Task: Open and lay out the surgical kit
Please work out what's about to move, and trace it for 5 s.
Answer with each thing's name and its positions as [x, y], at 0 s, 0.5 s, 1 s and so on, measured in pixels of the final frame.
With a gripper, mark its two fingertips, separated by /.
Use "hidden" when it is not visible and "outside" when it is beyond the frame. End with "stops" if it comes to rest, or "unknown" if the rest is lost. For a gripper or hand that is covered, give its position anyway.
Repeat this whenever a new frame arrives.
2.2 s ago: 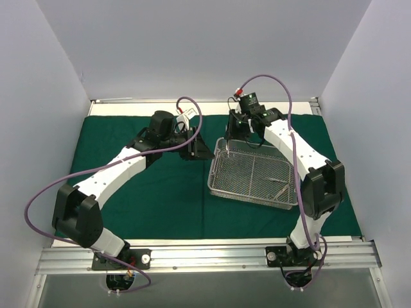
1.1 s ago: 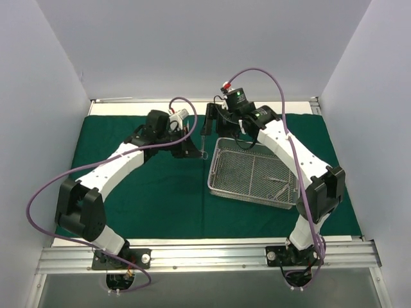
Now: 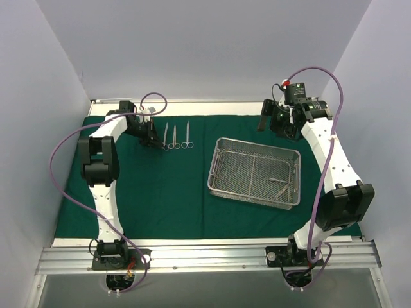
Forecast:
left gripper: [164, 146]/[162, 148] [162, 144]/[161, 146] [161, 144]/[160, 145] [162, 146]/[161, 147] [161, 146]/[159, 148] [158, 143]/[154, 148] [151, 138]/[146, 142] [154, 138]/[148, 143] [154, 143]/[149, 148] [155, 146]/[149, 150] [156, 147]/[150, 152]
right gripper: [259, 130]/[281, 137] [257, 133]/[279, 138] [256, 135]/[277, 140] [255, 135]/[276, 141] [255, 136]/[276, 141] [250, 141]/[270, 145] [226, 152]/[242, 154] [218, 164]/[229, 166] [217, 165]/[226, 166] [219, 164]/[228, 166] [218, 167]/[227, 169]

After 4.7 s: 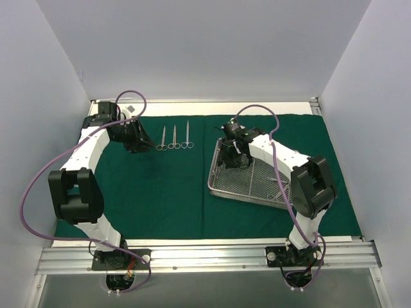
steel tweezers: [218, 164] [218, 164] [218, 166] [226, 156] [221, 132] [203, 133] [196, 132] [166, 117] [155, 138] [153, 138] [154, 141]
left gripper: [155, 146]/[150, 151] [156, 148]/[150, 152] [155, 150]/[149, 155] [163, 147]/[158, 151] [187, 139]/[184, 143] [202, 132]/[199, 134] [199, 131]/[197, 133] [169, 118]/[167, 119] [156, 137]/[154, 138] [155, 137]/[153, 138] [155, 141]/[152, 141]
right gripper: [218, 165]/[228, 167] [217, 169]/[226, 171] [218, 171]/[220, 173] [226, 160]/[228, 162] [220, 140]/[222, 142] [203, 140]/[205, 142] [204, 142]/[207, 144] [224, 145]/[237, 148] [243, 144]/[258, 148] [250, 144]/[264, 150] [253, 146]/[267, 150]

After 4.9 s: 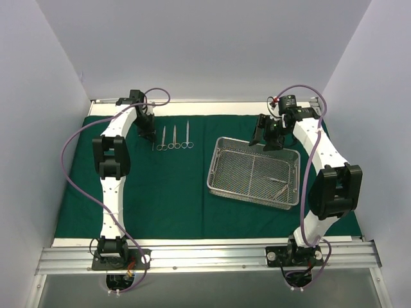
steel tweezers: [277, 180] [277, 180] [277, 180] [277, 180] [277, 180] [277, 180] [272, 173] [265, 164] [232, 139] [219, 134] [215, 136]
left gripper: [155, 141]/[152, 141] [158, 141]/[152, 142] [153, 138]/[143, 139] [155, 143]/[146, 145] [157, 142]/[148, 144] [157, 142]/[148, 144] [162, 140]/[154, 143] [170, 137]/[162, 141] [200, 141]/[194, 143] [206, 140]/[201, 142] [203, 136]/[199, 139]
right gripper: [250, 145]/[265, 150] [265, 149]/[283, 151] [270, 157]/[287, 155] [268, 174]/[281, 169] [267, 177]/[277, 172] [266, 179]/[274, 175] [264, 170]/[269, 168] [261, 158]/[264, 157] [232, 128]/[234, 130] [218, 123]/[220, 125] [213, 127]/[215, 129]

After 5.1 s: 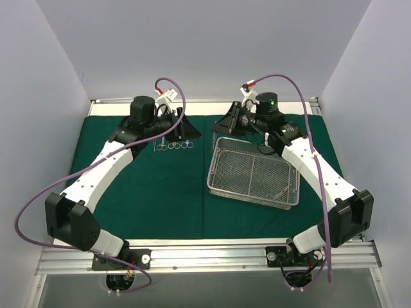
steel tweezers: [214, 137] [208, 132] [195, 124] [169, 120] [150, 140] stops
left gripper: [202, 135]/[198, 138] [209, 135]/[207, 137] [198, 127]/[196, 129] [171, 124]/[169, 126] [152, 148]/[149, 148] [148, 145]/[146, 146] [149, 144]/[146, 145] [150, 144]/[145, 145] [148, 140]/[138, 143] [147, 136]/[137, 140] [144, 137]/[135, 141]
right gripper: [211, 128]/[213, 130] [205, 122]/[206, 124] [216, 115]/[227, 119] [250, 116]/[272, 123] [269, 132]/[291, 138] [268, 132]/[291, 139] [267, 132]/[290, 139] [267, 139]/[288, 146] [264, 169]/[280, 176] [268, 186]/[282, 195] [270, 191]/[281, 200]

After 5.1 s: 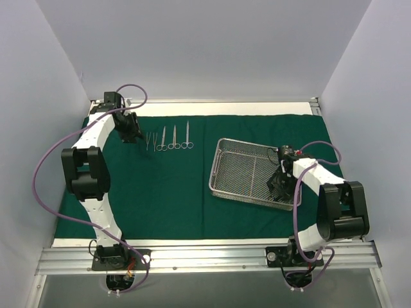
steel scissors: [279, 194] [277, 192] [272, 168] [226, 126] [205, 132] [201, 136] stops
left gripper: [143, 137]/[134, 142] [145, 137]/[136, 141] [148, 135]/[139, 139] [145, 142]/[137, 147] [143, 149]/[135, 154] [141, 154]/[134, 158] stops
right gripper: [270, 191]/[280, 200] [272, 194]/[275, 195] [268, 169]/[270, 170] [224, 127]/[227, 127] [204, 133]/[207, 133] [200, 137]/[202, 137] [200, 138]/[203, 138] [200, 139]/[204, 139] [197, 139]/[208, 139] [193, 132]/[211, 132] [190, 115]/[219, 115]

